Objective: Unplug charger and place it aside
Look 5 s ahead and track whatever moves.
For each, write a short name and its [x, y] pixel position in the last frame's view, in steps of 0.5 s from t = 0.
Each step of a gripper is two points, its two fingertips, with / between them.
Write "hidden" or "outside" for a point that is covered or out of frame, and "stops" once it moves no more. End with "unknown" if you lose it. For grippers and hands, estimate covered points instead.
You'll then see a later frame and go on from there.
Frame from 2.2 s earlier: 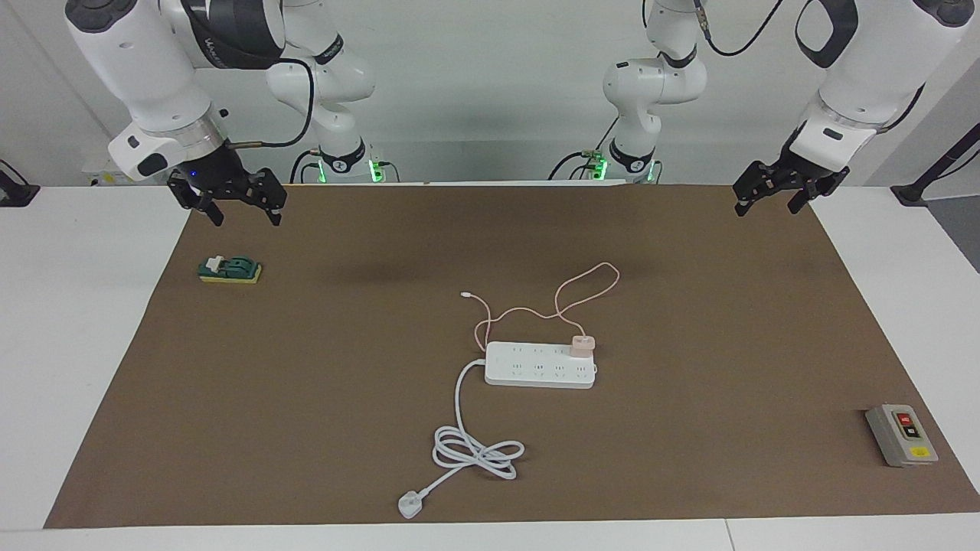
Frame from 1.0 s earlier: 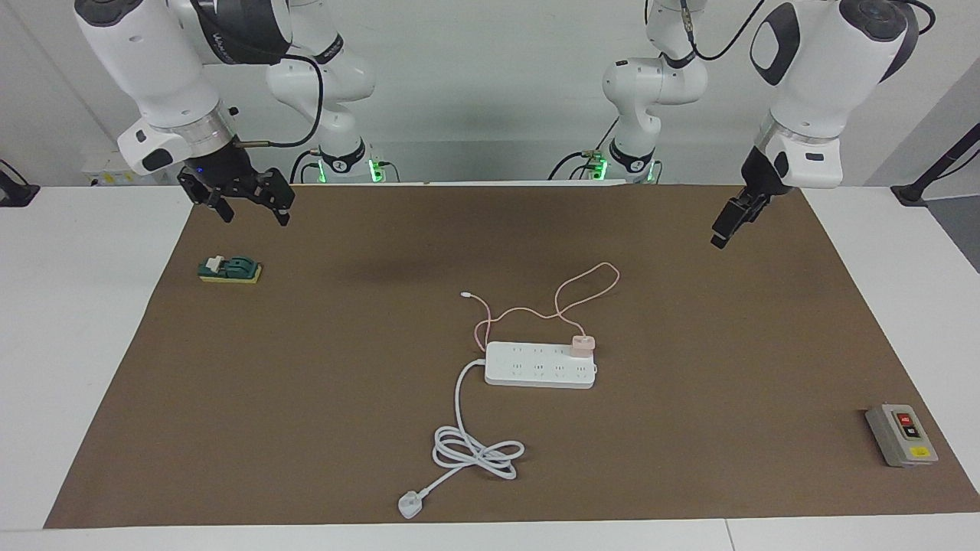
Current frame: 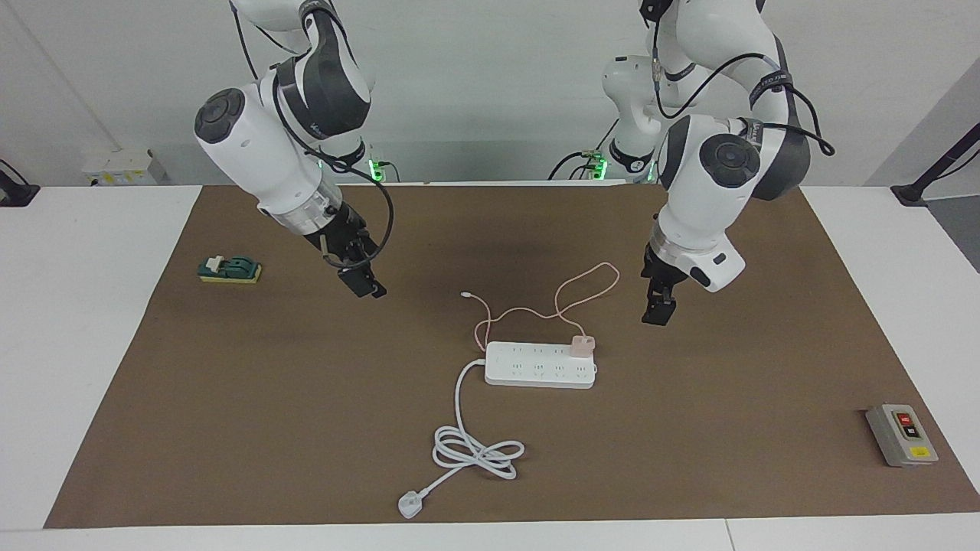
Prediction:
robot's left gripper: [651, 320]/[649, 278] [625, 333]/[621, 292] [605, 348]/[603, 306] [598, 364]/[595, 323] [584, 365]/[582, 325] [583, 361]/[581, 330] [582, 355]/[581, 341] stops
robot's right gripper: [375, 253]/[381, 291] [424, 292]/[420, 332] [466, 310]/[462, 350] [490, 312]/[491, 350] [497, 332]/[500, 370] [502, 345]/[505, 384] [505, 344]/[508, 382] [514, 338]/[518, 376] [518, 337]/[523, 374] [514, 341]/[521, 378] [511, 345]/[517, 382]

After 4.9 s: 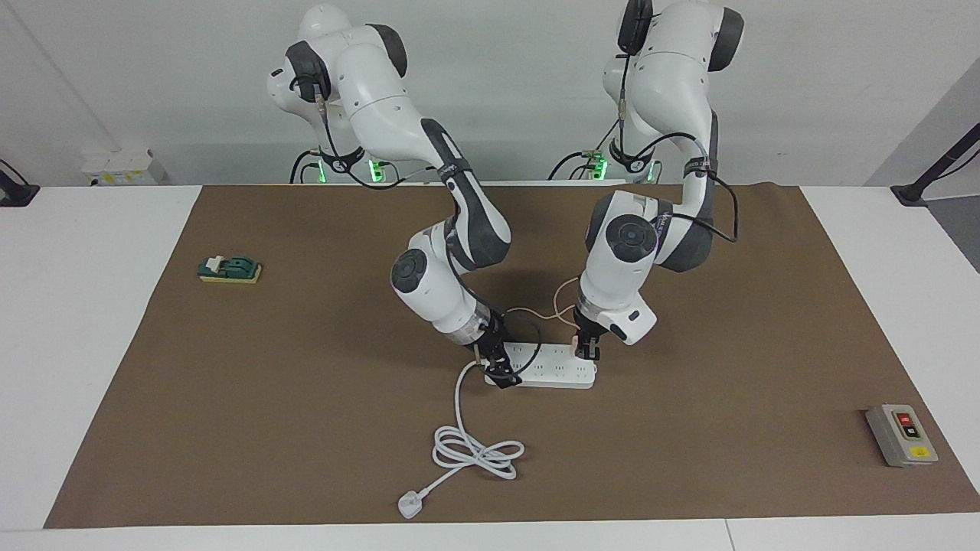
pink charger with cable: [582, 346] [582, 346] [582, 346] [582, 346] [587, 336] [603, 296] [635, 310] [705, 322] [748, 305] [728, 268] [706, 262]
robot's left gripper: [582, 355]/[581, 341] [582, 355]/[581, 341] [582, 355]/[581, 341] [582, 355]/[581, 341] [585, 347]/[584, 333] [602, 302]/[602, 288] [622, 316]/[629, 304] [696, 321]/[708, 315] [743, 299]/[757, 299] [723, 262]/[736, 264] [697, 260]/[708, 262]
robot's right gripper: [512, 345]/[518, 381] [512, 346]/[517, 381] [512, 346]/[516, 382] [512, 346]/[516, 382] [512, 346]/[516, 381] [512, 346]/[516, 381] [510, 346]/[515, 383] [504, 340]/[508, 379] [477, 315]/[481, 354] [429, 271]/[432, 308] [341, 258]/[365, 283]

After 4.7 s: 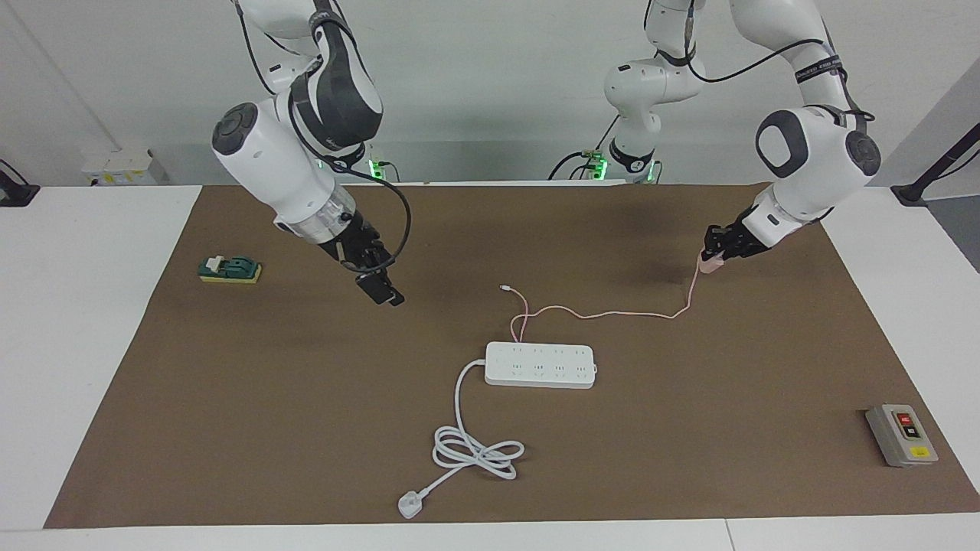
robot's left gripper: [706, 258]/[718, 260] [696, 260]/[707, 262] [692, 260]/[703, 262] [691, 262]/[702, 263] [692, 263]/[703, 264] [690, 263]/[705, 265] [698, 258]/[731, 261] [731, 246]/[765, 248] [781, 232]/[816, 225] [797, 211]/[833, 199] [775, 200]/[819, 190]
robot's right gripper: [391, 265]/[399, 300] [300, 253]/[337, 267] [253, 226]/[302, 229] [225, 246]/[277, 244] [216, 246]/[269, 243] [187, 238]/[240, 236] stops

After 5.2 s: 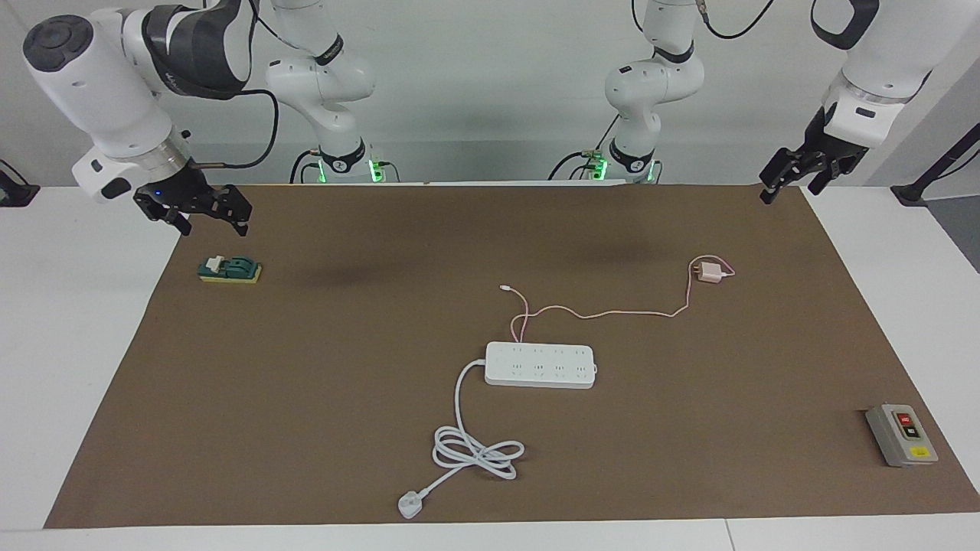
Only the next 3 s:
robot's left gripper: [769, 199]/[813, 190] [770, 196]/[816, 189] [764, 207]/[811, 200] [765, 206]/[813, 199] [754, 205]/[802, 199] [747, 203]/[795, 198] [745, 201]/[794, 199]

